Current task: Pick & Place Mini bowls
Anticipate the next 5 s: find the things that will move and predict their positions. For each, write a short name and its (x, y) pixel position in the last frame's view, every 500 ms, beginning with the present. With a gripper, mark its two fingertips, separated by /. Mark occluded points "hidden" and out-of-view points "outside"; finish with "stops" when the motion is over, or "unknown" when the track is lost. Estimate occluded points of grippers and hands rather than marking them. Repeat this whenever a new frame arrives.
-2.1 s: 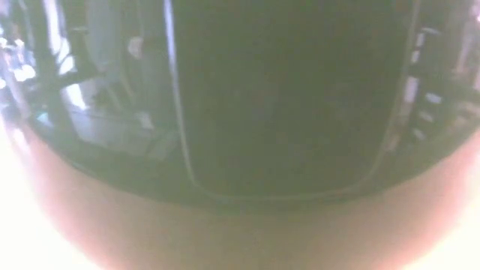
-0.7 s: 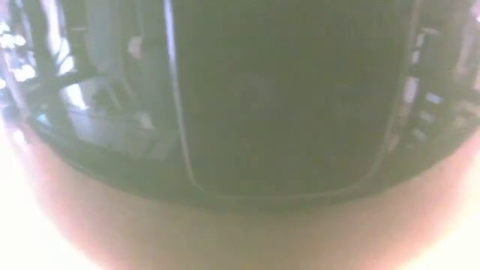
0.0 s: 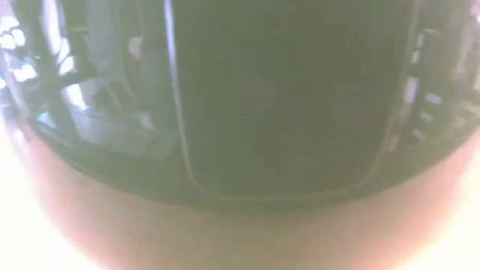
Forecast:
dark green ceramic bowl: (251, 83) (251, 83) (251, 83) (251, 83) (251, 83) (251, 83) (250, 89) (247, 100) (244, 110) stops

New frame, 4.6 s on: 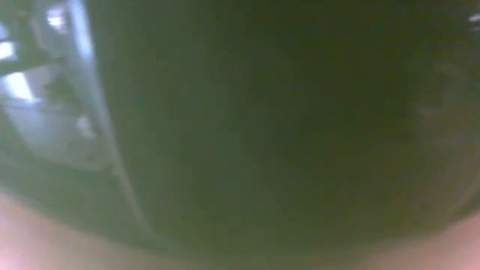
dark green ceramic bowl: (244, 113) (244, 113) (244, 113) (244, 113) (230, 101) (208, 82) (185, 64) (224, 16) (223, 4) (136, 8) (110, 10)
left gripper: outside outside outside outside outside outside outside outside (207, 52)/(209, 34) (142, 63)/(141, 43) (122, 55)/(121, 37)

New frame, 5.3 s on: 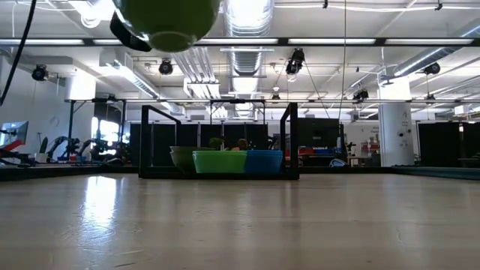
dark green ceramic bowl: (167, 13) (180, 52) (190, 88) (194, 114) (194, 130) (194, 135) (194, 138) (194, 140) (192, 141) (192, 143) (191, 145)
left gripper: (148, 49)/(151, 35) (163, 72)/(167, 62) (177, 95)/(182, 89) (186, 118)/(191, 114) (188, 131)/(193, 128) (188, 136)/(193, 133) (188, 139)/(193, 137) (188, 141)/(192, 139) stops

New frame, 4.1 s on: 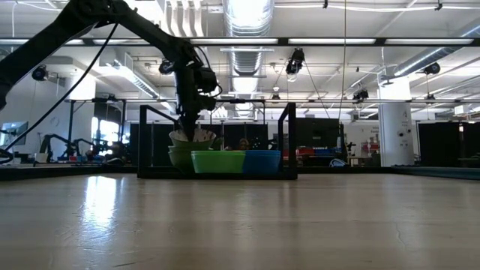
dark green ceramic bowl: (192, 142) (191, 144) (191, 145) (190, 148) (189, 152) stops
left gripper: (187, 143)/(191, 142) (186, 144)/(191, 142) (186, 144)/(191, 142) (184, 142)/(190, 142) (178, 127)/(188, 132) (182, 74)/(196, 84) (183, 21)/(207, 33) outside outside outside outside

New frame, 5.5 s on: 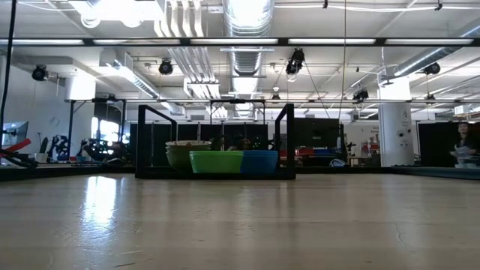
light green plastic bowl: hidden hidden hidden hidden hidden hidden (325, 4) (280, 44) (236, 84) (219, 112) (221, 132)
right gripper: outside outside outside outside outside outside (342, 6)/(351, 16) (295, 47)/(303, 55) (249, 88)/(255, 93) (231, 116)/(237, 119) (233, 136)/(238, 139)

